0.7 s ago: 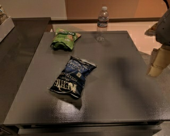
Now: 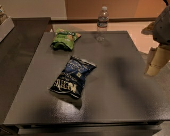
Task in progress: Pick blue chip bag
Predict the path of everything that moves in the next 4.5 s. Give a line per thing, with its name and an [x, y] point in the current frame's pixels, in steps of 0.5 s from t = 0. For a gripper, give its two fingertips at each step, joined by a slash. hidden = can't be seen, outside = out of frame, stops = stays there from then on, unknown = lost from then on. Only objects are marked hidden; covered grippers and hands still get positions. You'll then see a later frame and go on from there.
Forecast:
blue chip bag: [73, 76] [73, 76] [73, 76] [73, 76] [73, 76] [73, 76] [73, 77] [74, 78] [74, 72] [75, 63]
robot gripper: [148, 74]/[142, 32] [127, 77]/[118, 35] [107, 80]/[95, 38] [93, 82]/[76, 43] [83, 83]/[65, 49] [84, 85]/[63, 53] [85, 85]/[66, 57] [84, 83]/[69, 63] [82, 75]/[73, 60] [82, 63]/[75, 51]

